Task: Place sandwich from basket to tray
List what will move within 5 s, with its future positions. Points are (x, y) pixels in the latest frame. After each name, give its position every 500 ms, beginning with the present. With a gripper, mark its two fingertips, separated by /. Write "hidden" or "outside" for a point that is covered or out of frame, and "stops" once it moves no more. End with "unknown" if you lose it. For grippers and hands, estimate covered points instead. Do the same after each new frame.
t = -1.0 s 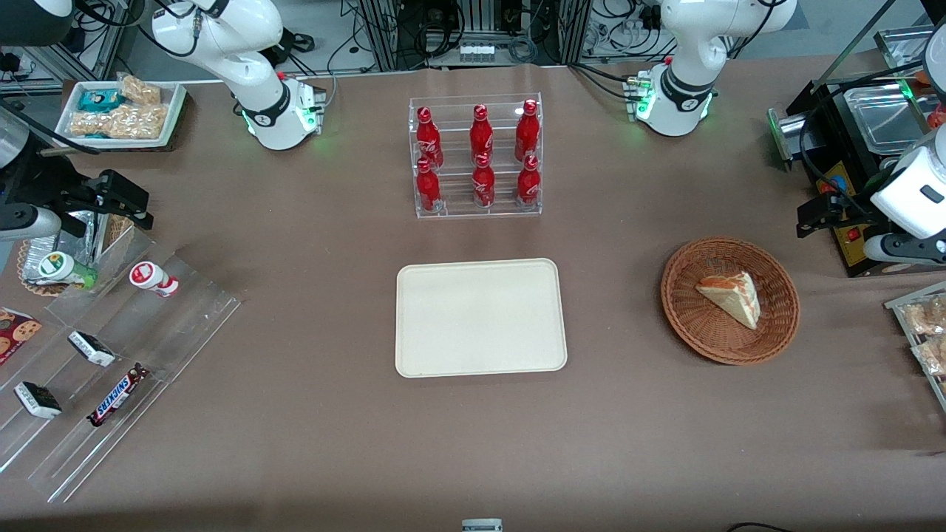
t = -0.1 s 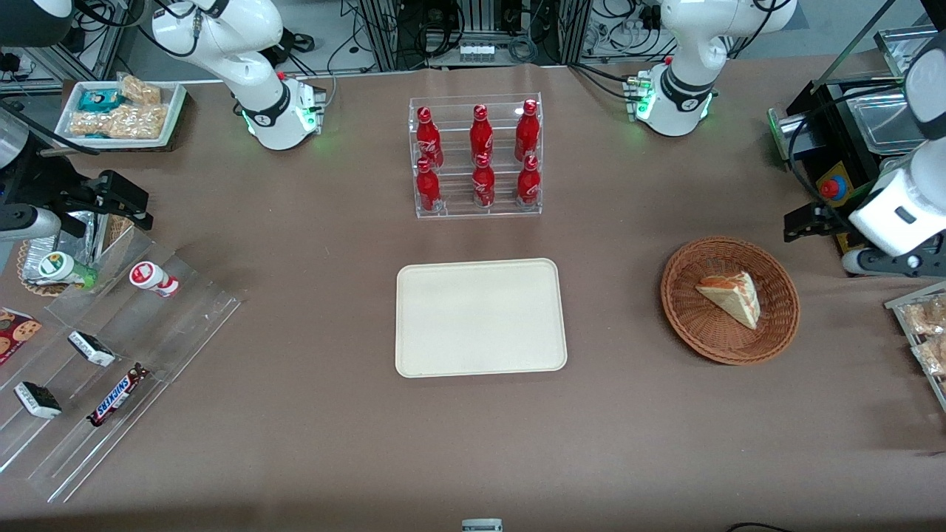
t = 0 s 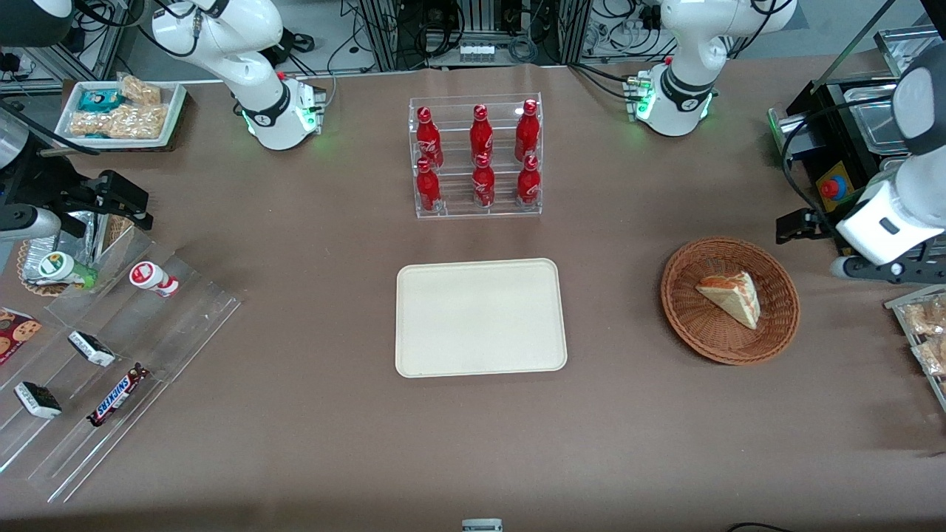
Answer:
wedge sandwich: (733, 297) (733, 297) (733, 297) (733, 297) (733, 298) (718, 305) (641, 311) (564, 314) (517, 315) (484, 321) (483, 324)
gripper: (780, 239)/(836, 242) (750, 265)/(799, 265) (736, 288)/(772, 266) (735, 297)/(759, 265) (732, 305)/(741, 280) (737, 303)/(742, 290) (645, 309)/(652, 299) (540, 302)/(546, 299) (490, 294)/(496, 293) (487, 306)/(494, 304) (485, 314)/(493, 312)

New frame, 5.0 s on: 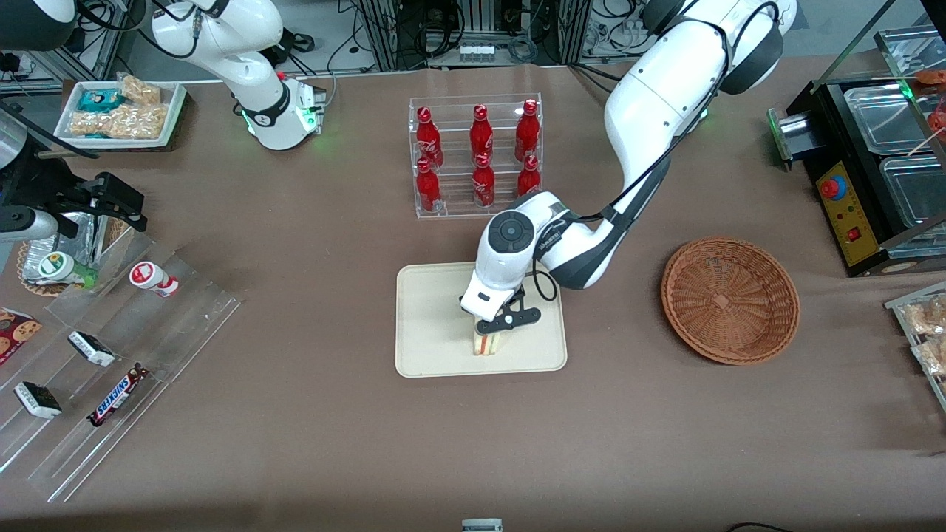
gripper: (484, 314)/(494, 311) (458, 320)/(496, 310) (505, 314)/(546, 298) (592, 305)/(638, 292) (654, 283)/(707, 273) (656, 284)/(709, 274) (695, 291)/(747, 276) (773, 258)/(830, 252) (806, 203)/(867, 211) (807, 204)/(869, 213) (807, 214)/(871, 224)

